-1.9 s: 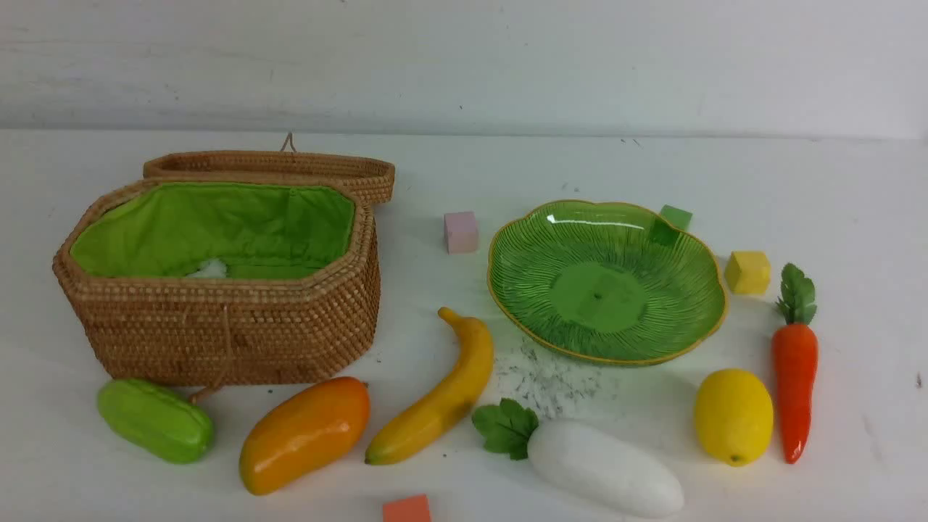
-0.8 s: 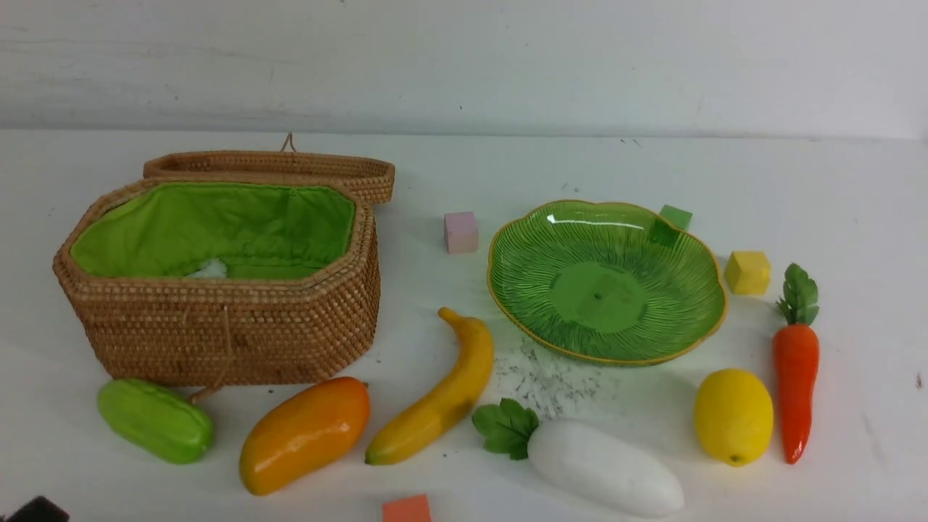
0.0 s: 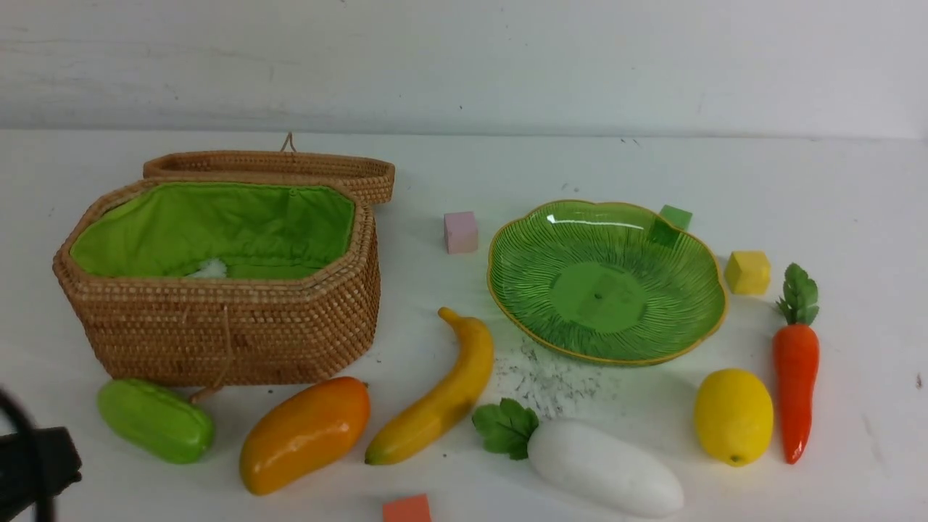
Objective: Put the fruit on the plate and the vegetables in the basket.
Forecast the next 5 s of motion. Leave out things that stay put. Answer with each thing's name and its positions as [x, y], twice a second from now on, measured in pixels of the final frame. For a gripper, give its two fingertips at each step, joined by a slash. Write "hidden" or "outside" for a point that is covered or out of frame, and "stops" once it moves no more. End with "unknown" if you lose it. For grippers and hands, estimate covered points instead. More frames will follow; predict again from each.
green cucumber: [155, 421] [155, 421] [155, 421] [155, 421] [155, 421] [141, 435] [113, 443] [48, 415] [105, 293] [189, 217] [225, 203]
robot's left gripper: [58, 458]/[58, 458] [150, 455]/[151, 455] [126, 410]/[138, 404] [112, 439]/[193, 400] [126, 437]/[199, 401] [120, 467]/[190, 432] [108, 474]/[167, 448] outside/[61, 448] [97, 330]/[157, 358] [138, 244]/[192, 273] [176, 234]/[219, 272]

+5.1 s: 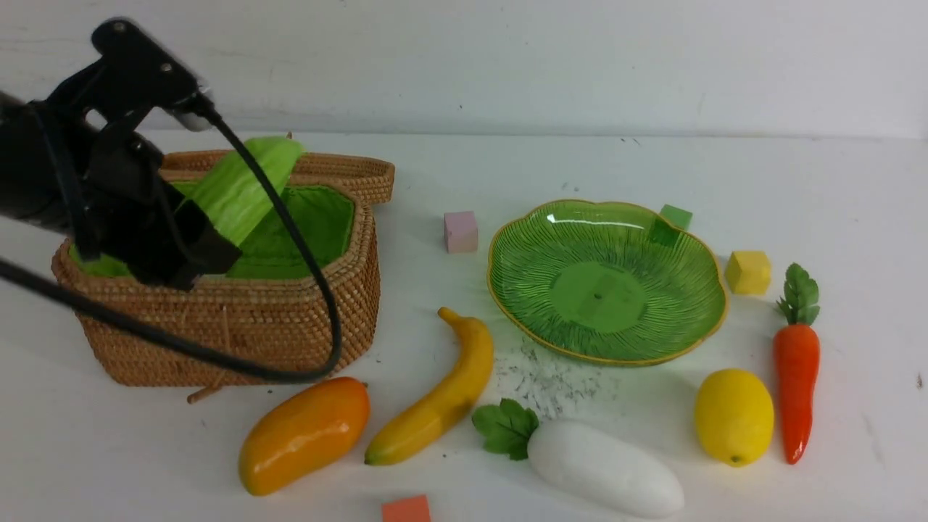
orange mango: [304, 434] [304, 434] [304, 434] [304, 434] [304, 434] [304, 434] [304, 434] [304, 434] [304, 434] [302, 424] [351, 368]
robot's left gripper: [190, 221]/[229, 259] [198, 196]/[226, 239] [195, 191]/[227, 239] [182, 123]/[212, 145] [218, 251]/[218, 251] [266, 311]/[266, 311] [267, 314]/[267, 314] [237, 423]/[238, 424] [277, 400]/[332, 453] [289, 411]/[330, 460] [294, 342]/[352, 386]

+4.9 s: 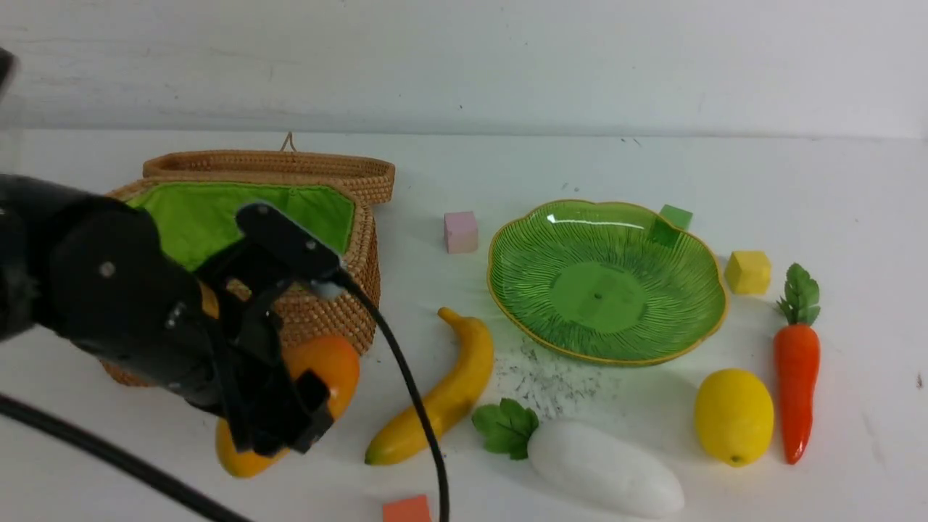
orange mango: [289, 405] [600, 220] [647, 268] [637, 271] [638, 271] [648, 288] [651, 291] [645, 286] [641, 283] [655, 295] [661, 298]
yellow banana: [442, 394] [442, 394] [442, 394] [442, 394] [442, 394] [442, 394] [455, 372] [521, 260] [587, 175] [597, 270] [594, 279]
robot's left gripper: [264, 382]/[317, 430] [571, 198]/[633, 243] [632, 249]/[682, 284] [642, 221]/[698, 261] [571, 258]/[572, 258] [410, 397]/[410, 397] [422, 388]/[457, 427] [419, 401]/[443, 426] [571, 194]/[598, 219] [566, 236]/[614, 281] [553, 146]/[570, 153]

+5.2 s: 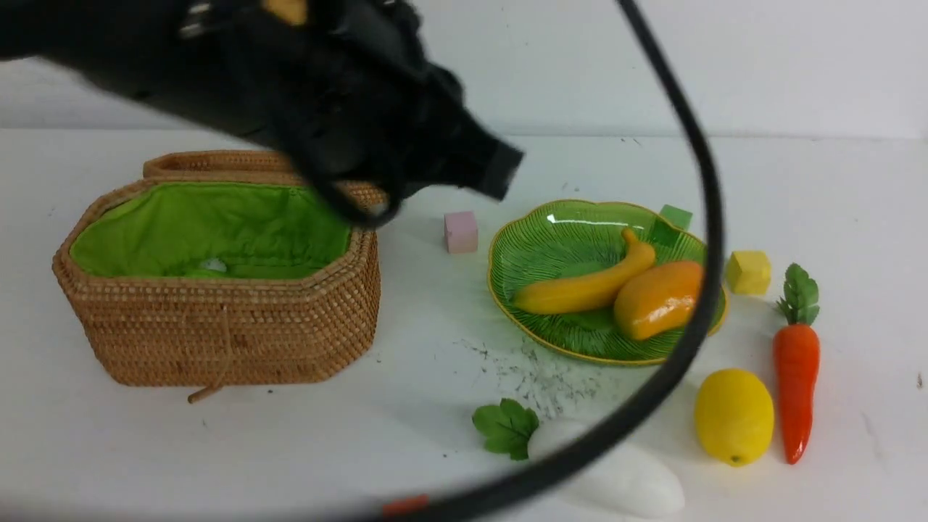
white radish with green leaves: [586, 460] [587, 457] [594, 441] [445, 311] [295, 181] [253, 225] [249, 268] stops
yellow lemon: [734, 416] [734, 416] [734, 416] [734, 416] [734, 416] [734, 416] [734, 416] [732, 414] [728, 409] [719, 403] [751, 400]
robot's left gripper: [463, 160]/[463, 160] [239, 424]/[239, 424] [187, 448]/[187, 448] [144, 416]/[144, 416] [20, 313]/[20, 313] [24, 311]/[24, 311] [163, 395]/[163, 395] [247, 498]/[247, 498] [246, 520]/[246, 520] outside [246, 517]/[247, 518]
robot's right gripper: outside [643, 458]/[655, 439] [600, 503]/[630, 441] [571, 439]/[601, 389] [256, 180]/[297, 128] [239, 178]/[286, 115] [597, 133]/[598, 132] [759, 392]/[816, 395] [686, 397]/[757, 407] [679, 398]/[748, 405] [707, 387]/[782, 395]

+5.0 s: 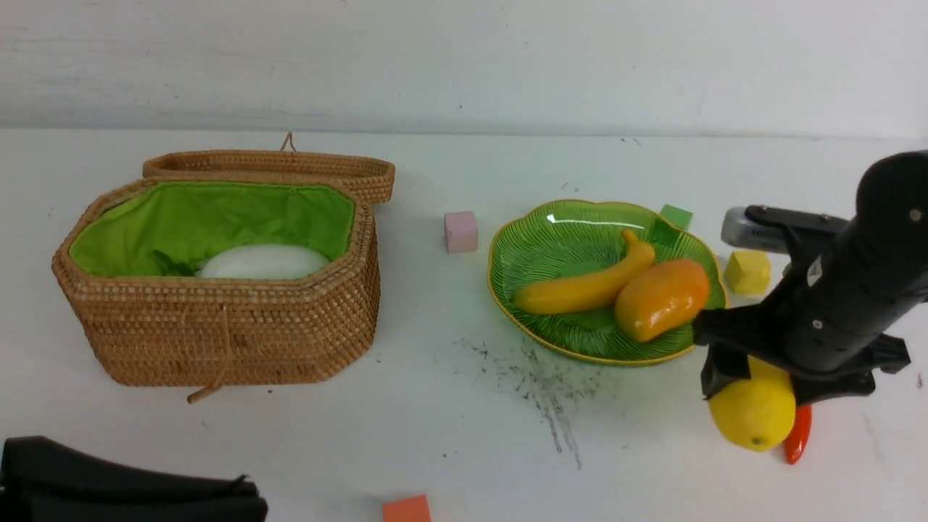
yellow lemon: [751, 400] [638, 216] [595, 229] [588, 239] stops
orange carrot with green leaves: [795, 364] [795, 364] [795, 364] [795, 364] [795, 364] [728, 305] [618, 207] [467, 128] [217, 153] [222, 267] [222, 267]
robot's left gripper: [246, 517]/[247, 518] [234, 314]/[235, 315] [236, 326]/[237, 327] [239, 351]/[241, 353] [238, 480]/[240, 483] [229, 499]/[231, 505] [213, 495]/[216, 502] [3, 306]/[11, 307] outside outside [20, 432]/[20, 432]
robot's right gripper: [707, 387]/[782, 395] [607, 196]/[666, 205] [569, 207]/[623, 209] [620, 170]/[672, 166] [864, 361]/[880, 362] [752, 385]/[811, 405] [790, 382]/[828, 392] [388, 139]/[422, 122] [213, 178]/[254, 145] [337, 167]/[379, 129] [679, 216]/[680, 216]

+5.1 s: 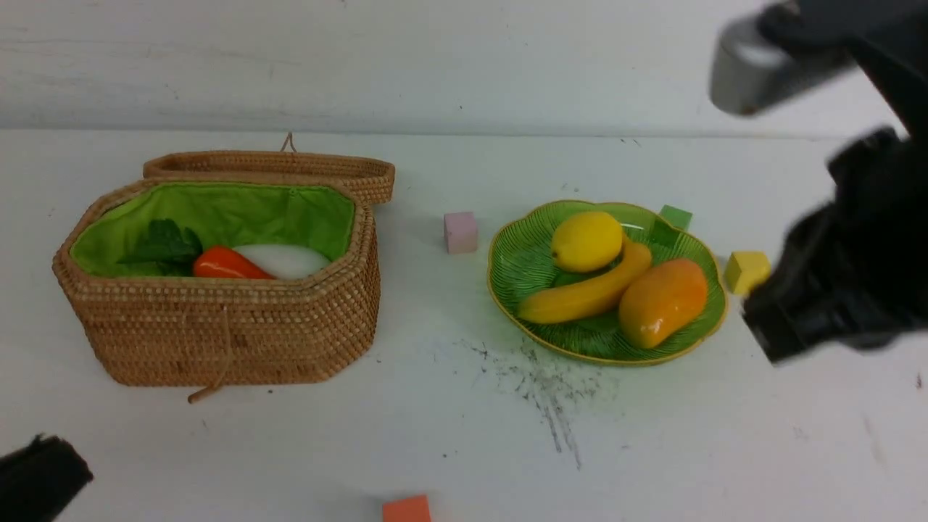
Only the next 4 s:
robot's left gripper: [60, 459]/[60, 459] outside outside outside outside outside outside outside outside
robot's right gripper: [752, 304]/[754, 303] [854, 495]/[857, 493] outside outside stops

